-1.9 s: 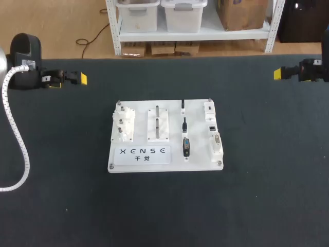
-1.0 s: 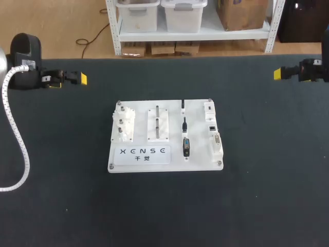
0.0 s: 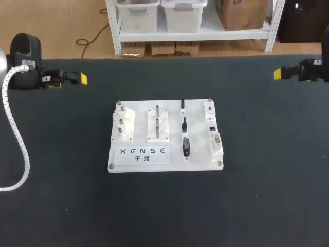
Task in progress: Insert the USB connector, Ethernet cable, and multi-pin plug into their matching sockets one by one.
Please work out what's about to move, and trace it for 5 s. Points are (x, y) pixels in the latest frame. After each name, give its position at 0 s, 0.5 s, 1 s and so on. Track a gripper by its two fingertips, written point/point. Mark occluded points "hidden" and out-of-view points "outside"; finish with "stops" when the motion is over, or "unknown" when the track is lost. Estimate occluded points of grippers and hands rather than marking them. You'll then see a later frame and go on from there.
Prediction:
robot's right gripper: (276, 77)/(299, 78) (276, 77)/(299, 78) (276, 77)/(299, 78) (244, 68)/(270, 68) (200, 74)/(229, 74) (183, 88)/(213, 87) (180, 88)/(210, 88) (179, 96)/(209, 99) (177, 101)/(200, 101) (183, 104)/(190, 104) (183, 102)/(185, 102)

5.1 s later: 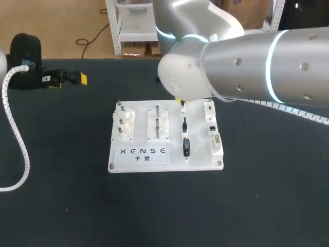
small black USB connector: (183, 101) (198, 97) (207, 100) (210, 103) (210, 103) (210, 104) (211, 104) (211, 104) (210, 104) hidden hidden
robot's right gripper: (183, 101)/(185, 101) (197, 95)/(200, 95) (209, 103)/(212, 102) (211, 103)/(214, 103) (210, 103)/(213, 103) (212, 105)/(215, 105) (213, 107)/(216, 107) (210, 106)/(213, 106) (208, 108)/(214, 108) (189, 104)/(217, 102) (180, 119)/(206, 117)

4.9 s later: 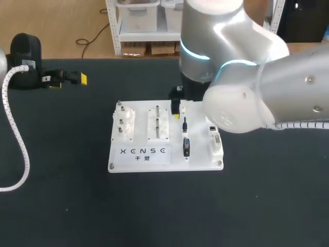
black Ethernet plug: (185, 125) (185, 125) (185, 125) (185, 124) (188, 120) (203, 117) (212, 121) stops
robot's right gripper: (180, 118)/(209, 116) (180, 128)/(193, 127) (180, 128)/(189, 127) (184, 128)/(188, 128) (184, 123)/(189, 122) (204, 122)/(209, 121) (211, 124)/(216, 123) (212, 124)/(216, 124) (213, 128)/(218, 127) (203, 119)/(219, 116) (182, 128)/(213, 120)

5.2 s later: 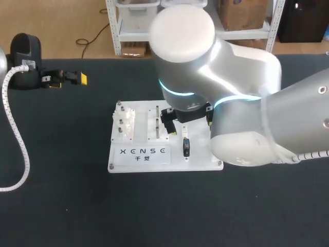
black and blue multi-pin plug: (186, 147) (186, 147) (186, 147) (186, 147) (186, 147) (186, 147) (186, 143) (185, 136) (203, 131) (215, 133) (216, 134)
robot's right gripper: (178, 132)/(209, 123) (173, 143)/(204, 135) (171, 144)/(202, 142) (172, 143)/(204, 141) (175, 145)/(207, 143) (184, 146)/(196, 146) (184, 147)/(190, 146) (183, 137)/(189, 136) (202, 129)/(208, 128) (214, 131)/(220, 131) (215, 132)/(221, 132)

